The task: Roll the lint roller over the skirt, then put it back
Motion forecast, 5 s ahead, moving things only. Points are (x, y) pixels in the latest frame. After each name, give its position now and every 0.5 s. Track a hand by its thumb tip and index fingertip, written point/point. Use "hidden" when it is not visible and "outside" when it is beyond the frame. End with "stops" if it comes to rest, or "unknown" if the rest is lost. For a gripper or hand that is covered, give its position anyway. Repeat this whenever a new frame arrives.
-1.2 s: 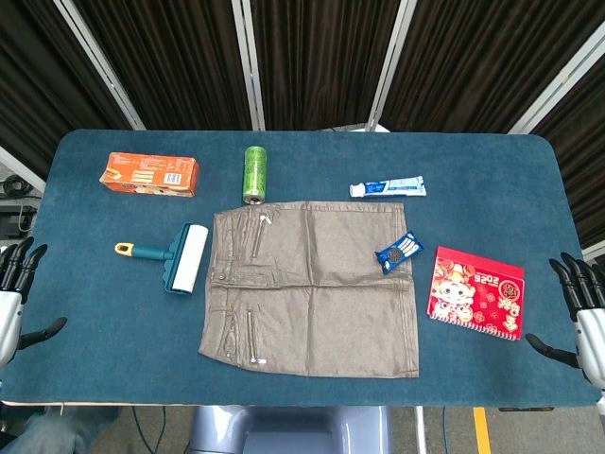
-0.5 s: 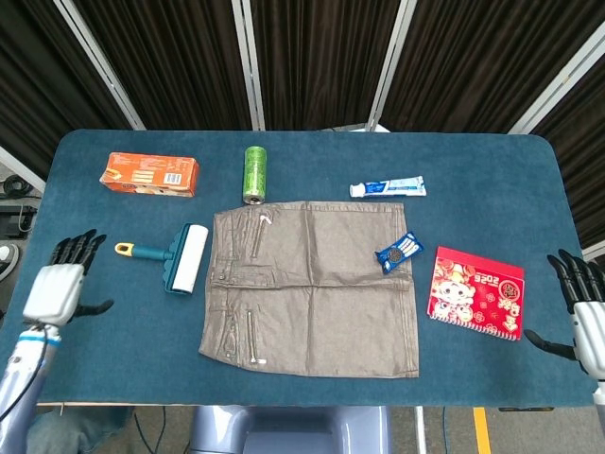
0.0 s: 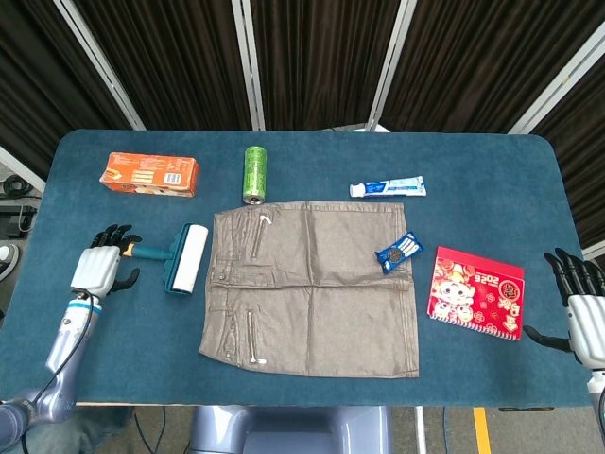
teal lint roller: (170, 257) (170, 257) (170, 257) (171, 256) (171, 251) (196, 240) (223, 238) (258, 250) (299, 267) (311, 274) (272, 258)
left robot hand: (138, 270)/(142, 239) (153, 266)/(156, 242) (163, 261)/(165, 244) (163, 258)/(164, 247) (159, 249)/(164, 238) (185, 239)/(191, 227) (213, 237)/(221, 223) (250, 247)/(259, 232) (292, 263)/(303, 248) (305, 270)/(318, 255) (266, 255)/(278, 241)
right robot hand: (524, 327)/(544, 253) (524, 326)/(544, 253) (525, 326)/(544, 253) (525, 327)/(544, 253) (525, 326)/(545, 253) (532, 323)/(556, 251) (539, 320)/(567, 248) (545, 317)/(576, 246) (551, 317)/(586, 246) stops

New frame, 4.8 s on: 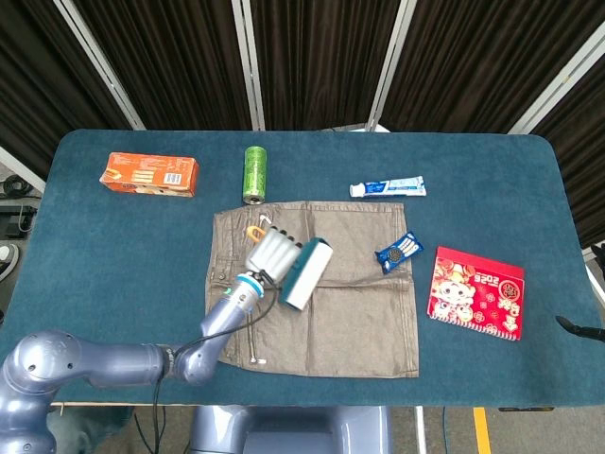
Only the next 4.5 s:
teal lint roller: (292, 266) (242, 247) (224, 242) (268, 258) (308, 279) (271, 264) (210, 249) (178, 247) (170, 254) (169, 255)
left robot hand: (287, 262)/(301, 248) (235, 244)/(245, 230) (218, 238)/(226, 224) (262, 255)/(272, 241) (302, 276)/(313, 262) (265, 261)/(276, 248) (204, 246)/(213, 233) (171, 245)/(178, 232) (143, 263)/(154, 212) (102, 282)/(90, 213)
right robot hand: (556, 318)/(592, 246) (551, 318)/(585, 247) (549, 318)/(583, 247) (552, 317)/(588, 247) (559, 318)/(597, 247) (558, 319)/(595, 247) (551, 319)/(585, 247) (545, 321)/(576, 248) (540, 324)/(569, 250) (539, 326)/(566, 251)

